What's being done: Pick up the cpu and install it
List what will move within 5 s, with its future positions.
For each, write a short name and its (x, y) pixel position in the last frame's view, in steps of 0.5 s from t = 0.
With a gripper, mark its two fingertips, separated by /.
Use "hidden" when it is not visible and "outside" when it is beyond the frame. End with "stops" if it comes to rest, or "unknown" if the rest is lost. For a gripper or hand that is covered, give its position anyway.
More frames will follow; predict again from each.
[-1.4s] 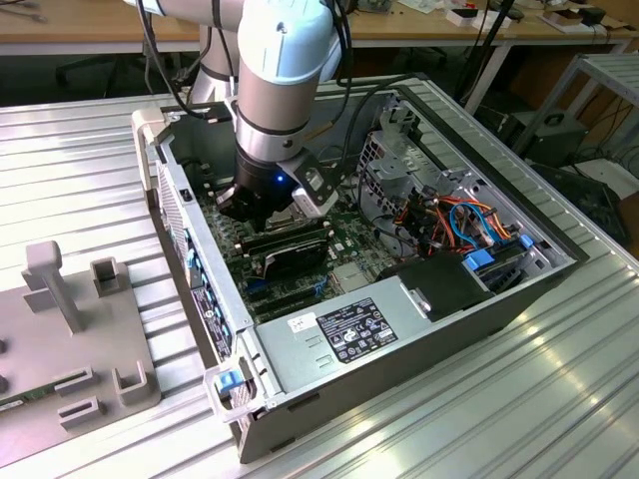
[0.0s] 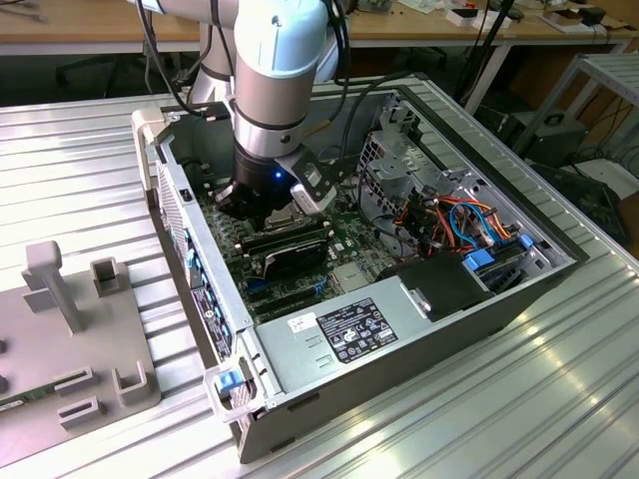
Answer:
gripper: (259, 230)/(258, 230) (259, 230)/(258, 230) (258, 229)/(258, 229) (258, 229)/(258, 229) (258, 229)/(258, 229) (258, 229)/(258, 229) (258, 229)/(258, 229) (258, 227)/(258, 227) (259, 227)/(259, 227) (265, 225)/(265, 226) (275, 223)/(275, 223)

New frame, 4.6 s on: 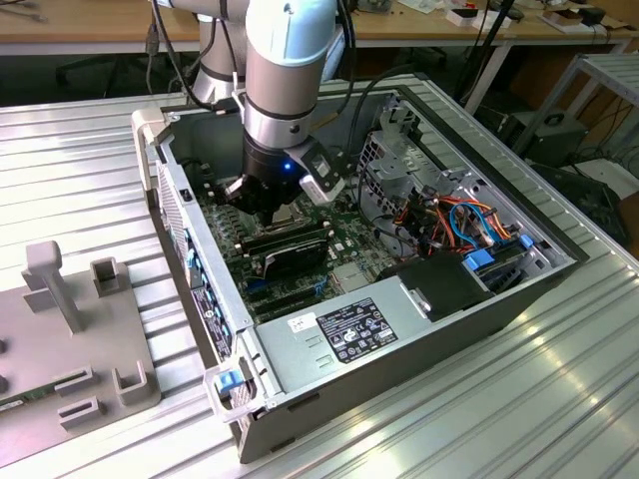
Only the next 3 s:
gripper: (267, 225)/(266, 225) (277, 223)/(276, 223) (283, 220)/(282, 220) (281, 217)/(281, 217) (279, 211)/(279, 211) (279, 207)/(279, 207) (280, 203)/(280, 203)

